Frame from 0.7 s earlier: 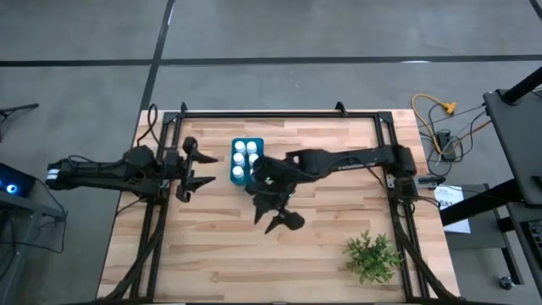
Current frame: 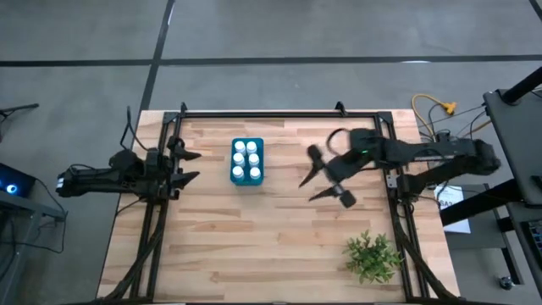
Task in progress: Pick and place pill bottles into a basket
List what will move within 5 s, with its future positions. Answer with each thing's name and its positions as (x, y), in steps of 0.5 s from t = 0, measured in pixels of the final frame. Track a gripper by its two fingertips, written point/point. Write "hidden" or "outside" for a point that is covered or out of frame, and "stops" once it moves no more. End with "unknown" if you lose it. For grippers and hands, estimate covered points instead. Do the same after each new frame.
robot's left gripper: (207, 158)/(205, 173) (204, 154)/(204, 169) (199, 151)/(200, 166) (198, 152)/(199, 167) (204, 156)/(205, 171) (211, 161)/(212, 175) (214, 167)/(215, 178) (216, 177)/(216, 177) stops
robot's right gripper: (306, 201)/(298, 190) (338, 182)/(332, 168) (357, 177)/(354, 163) (377, 173)/(374, 160) (368, 176)/(367, 164) (347, 176)/(347, 164) (343, 177)/(343, 168) (342, 173)/(342, 173) stops

